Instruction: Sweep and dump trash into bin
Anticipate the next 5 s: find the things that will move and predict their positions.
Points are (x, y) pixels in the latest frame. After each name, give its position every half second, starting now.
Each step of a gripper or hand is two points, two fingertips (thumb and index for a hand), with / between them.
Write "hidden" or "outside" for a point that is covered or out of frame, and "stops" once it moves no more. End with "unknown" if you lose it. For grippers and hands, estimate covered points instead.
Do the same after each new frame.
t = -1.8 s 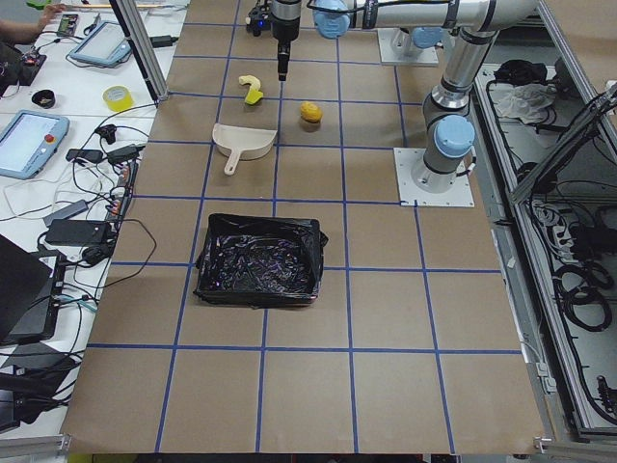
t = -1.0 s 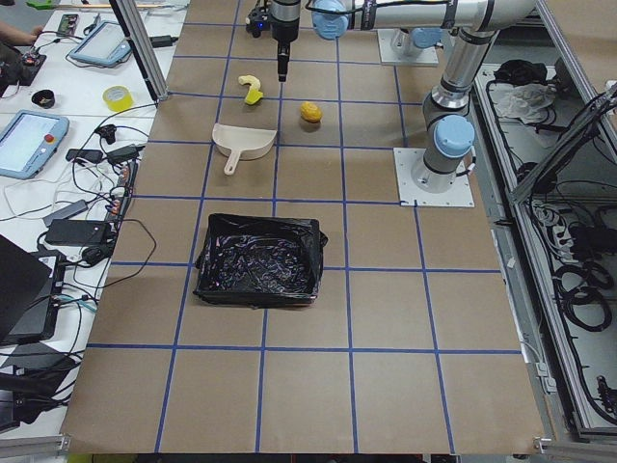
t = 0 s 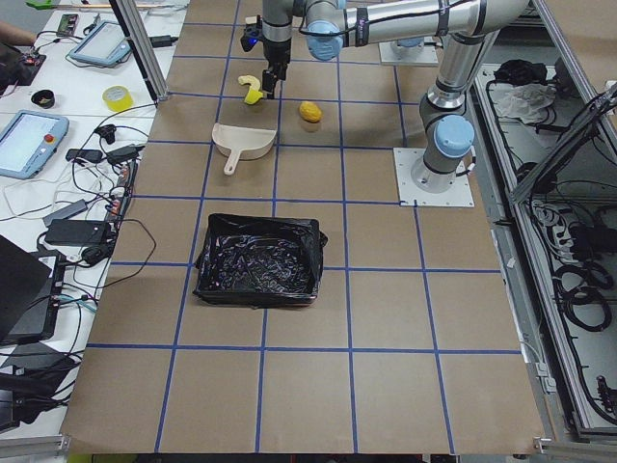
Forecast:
beige hand brush with black bristles: hidden hidden (268, 19) (267, 18) (266, 17) (267, 33) (268, 57) (263, 78) hidden hidden (266, 95)
robot's left gripper: (272, 98)/(282, 81) (255, 120)/(275, 105) (238, 135)/(265, 127) (224, 150)/(252, 148) (216, 156)/(242, 158) (220, 161)/(246, 161) (222, 163)/(247, 163) (228, 166)/(244, 165) stops
robot's right gripper: (287, 13)/(283, 1) (294, 15)/(288, 4) (297, 17)/(293, 8) (296, 14)/(294, 11) (294, 14)/(294, 10) (295, 35)/(295, 31) (298, 59)/(298, 54) (293, 78)/(294, 74) (286, 105)/(287, 100) (286, 120)/(287, 116) (290, 107)/(290, 103)

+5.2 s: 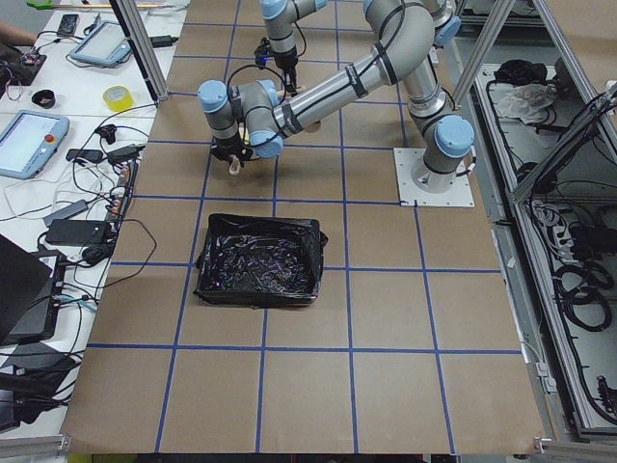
beige dustpan: (245, 143) (260, 145) (282, 144) (295, 144) (298, 144) (299, 144) (299, 144) (299, 144) (296, 145) (291, 145) (282, 148)
beige hand brush with black bristles: (266, 95) (300, 74) (324, 81) (335, 87) hidden hidden (319, 117) (314, 126) (309, 109) (280, 69) (266, 43)
orange oval bread roll: (310, 112) hidden hidden (311, 112) (311, 113) (310, 118) (301, 126) (280, 135) (278, 136) (272, 138) (262, 141)
robot's left gripper: (235, 166)/(244, 166) (250, 168)/(259, 168) (276, 166)/(286, 165) (294, 165)/(303, 165) (295, 165)/(304, 164) (295, 165)/(304, 164) (295, 165)/(304, 164) (294, 164)/(303, 164) (293, 166)/(302, 166) (291, 171)/(300, 170) (289, 176)/(298, 175)
robot's right gripper: (296, 96)/(296, 91) (328, 74)/(330, 69) (355, 83)/(357, 78) (369, 97)/(371, 92) (365, 108)/(368, 104) (352, 122)/(354, 118) (350, 130)/(350, 125) (348, 129)/(348, 125) (341, 111)/(341, 106) (313, 77)/(314, 73) (292, 43)/(293, 39)

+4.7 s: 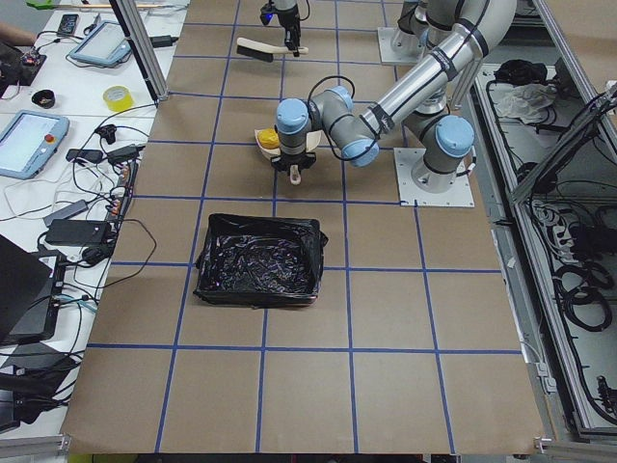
beige dustpan: (288, 146) (276, 150) (264, 154) (255, 164) (256, 197) (257, 229) (259, 257) (262, 263) (264, 268) (262, 258) (251, 222)
beige hand brush with black bristles: (266, 49) (266, 38) (266, 27) (266, 18) stops
orange oval bread roll: (269, 139) (257, 142) (244, 145) (235, 155) (236, 187) (237, 220) (237, 247) (233, 244) (229, 241) stops
yellow sponge piece: hidden hidden hidden (254, 166) (257, 197) (259, 229) (262, 257) (270, 268) (277, 279) (281, 285) (280, 285)
person's hand: (34, 38)/(38, 35) (34, 38)/(38, 35) (34, 38)/(38, 35) (34, 38)/(38, 35) (34, 38)/(38, 35) (34, 38)/(38, 35) (34, 36)/(38, 33) (39, 29)/(42, 24) (43, 21)/(46, 14) (47, 17)/(51, 8) (53, 17)/(59, 10)
robot's left gripper: (290, 173)/(299, 172) (288, 178)/(298, 177) (278, 184)/(288, 182) (268, 195)/(279, 192) (278, 241)/(289, 236) (279, 270)/(290, 264) (284, 285)/(295, 278) (293, 296)/(305, 290) (261, 286)/(275, 283) (244, 273)/(259, 273) (230, 226)/(244, 228)
robot's right gripper: (298, 60)/(299, 56) (292, 34)/(293, 30) (296, 26)/(297, 22) (292, 20)/(292, 16) (290, 21)/(290, 17) (291, 23)/(291, 19) (291, 23)/(291, 20) (289, 24)/(289, 14) (289, 23)/(289, 12) (290, 16)/(290, 3) (292, 12)/outside

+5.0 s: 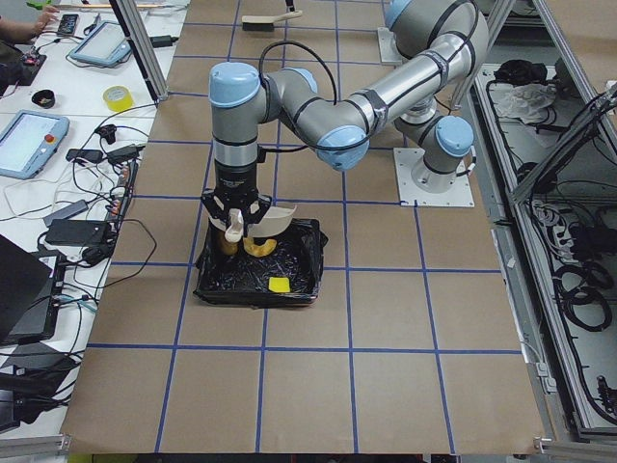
beige dustpan: (251, 221) (247, 188) (244, 156) (242, 132) (246, 139) (247, 143) stops
person's hand: (53, 17)/(59, 10) (52, 20)/(57, 13) (52, 22)/(56, 16) (51, 24)/(55, 18) (52, 24)/(57, 18) (52, 24)/(56, 18) (52, 24)/(56, 18) (48, 25)/(52, 20) (46, 26)/(50, 20) outside outside
robot's left gripper: (230, 225)/(244, 227) (226, 167)/(238, 168) (227, 145)/(237, 145) (233, 156)/(242, 156) (237, 163)/(246, 162) (231, 160)/(251, 159) (235, 131)/(257, 128) (249, 102)/(269, 93) (259, 91)/(273, 77) (267, 93)/(277, 75) (270, 93)/(277, 74)
robot's right gripper: (292, 12)/outside (292, 12)/outside outside stops

